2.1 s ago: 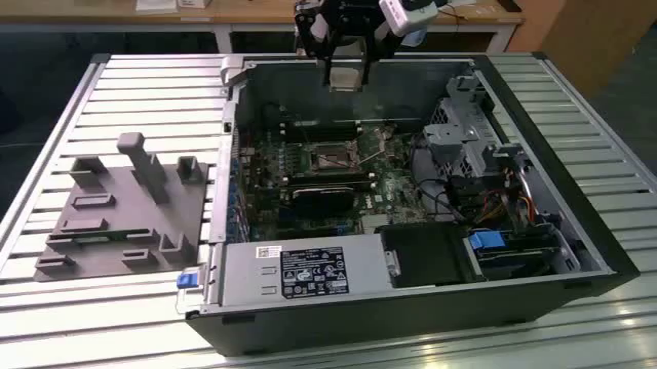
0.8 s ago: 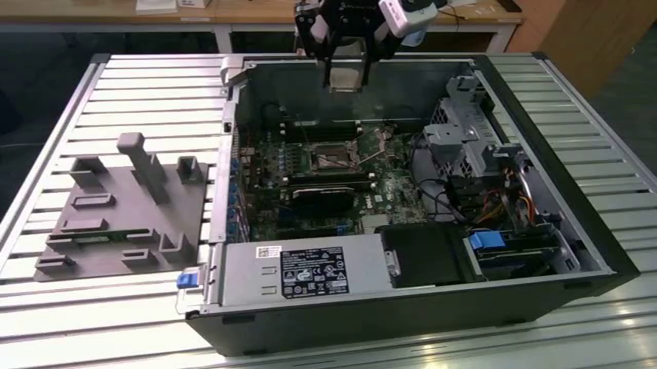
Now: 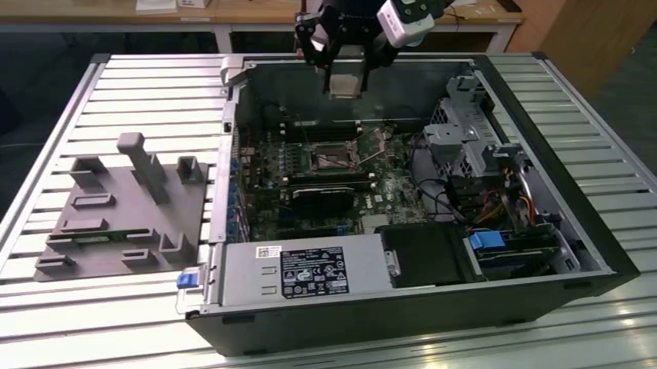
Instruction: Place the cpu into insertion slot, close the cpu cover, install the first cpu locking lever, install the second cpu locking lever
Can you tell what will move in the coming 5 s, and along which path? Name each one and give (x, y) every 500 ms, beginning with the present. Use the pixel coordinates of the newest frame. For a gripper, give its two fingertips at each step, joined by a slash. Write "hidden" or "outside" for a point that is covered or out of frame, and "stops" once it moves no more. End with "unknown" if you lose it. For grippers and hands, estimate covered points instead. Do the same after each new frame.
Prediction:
silver CPU chip: (345, 86) (345, 89) (344, 92) (344, 95) (344, 98) (344, 100) (344, 101) (344, 101) (344, 104) (344, 107) (344, 110)
gripper: (358, 97)/(329, 97) (358, 100)/(329, 100) (357, 103)/(328, 103) (357, 106)/(328, 106) (357, 108)/(329, 108) (357, 109)/(328, 109) (357, 111)/(328, 111) (357, 111)/(328, 111) (357, 112)/(328, 112) (357, 114)/(329, 114) (357, 118)/(329, 118)

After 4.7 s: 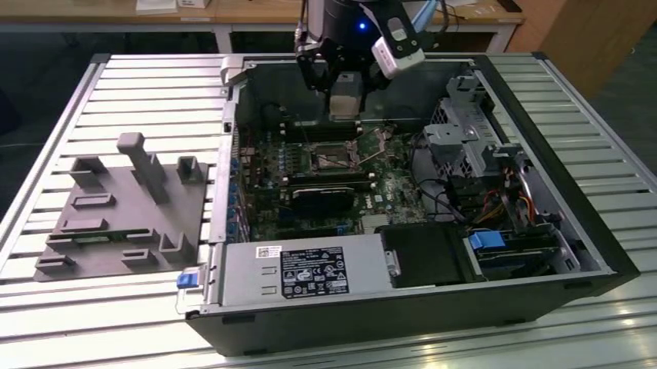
silver CPU chip: (344, 108) (344, 112) (345, 115) (345, 116) (345, 118) (346, 119) (346, 121) stops
gripper: (357, 115)/(329, 116) (357, 119)/(329, 120) (358, 123)/(330, 123) (359, 126)/(331, 124) (359, 128)/(332, 125) (360, 130)/(333, 125) (360, 131)/(334, 125) (360, 133)/(335, 125) (360, 134)/(336, 125) stops

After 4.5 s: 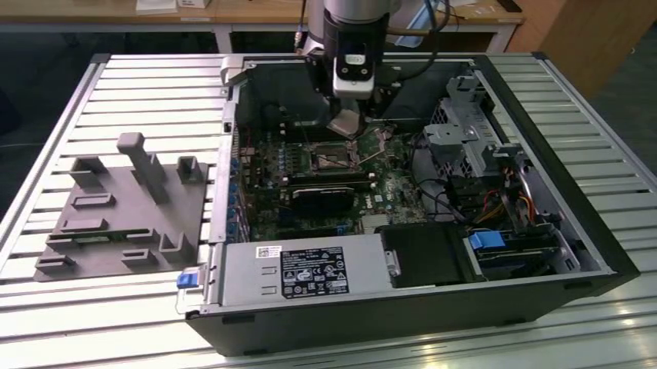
silver CPU chip: (346, 124) (346, 126) (346, 127) (346, 129) (346, 131) (346, 132) (346, 135) stops
gripper: (360, 136)/(337, 125) (360, 138)/(338, 126) (360, 141)/(339, 127) (359, 144)/(340, 129) (358, 146)/(341, 130) (357, 149)/(342, 131) (356, 151)/(343, 133) (355, 153)/(344, 134) (352, 155)/(343, 136) (348, 155)/(340, 136) (347, 156)/(340, 138)

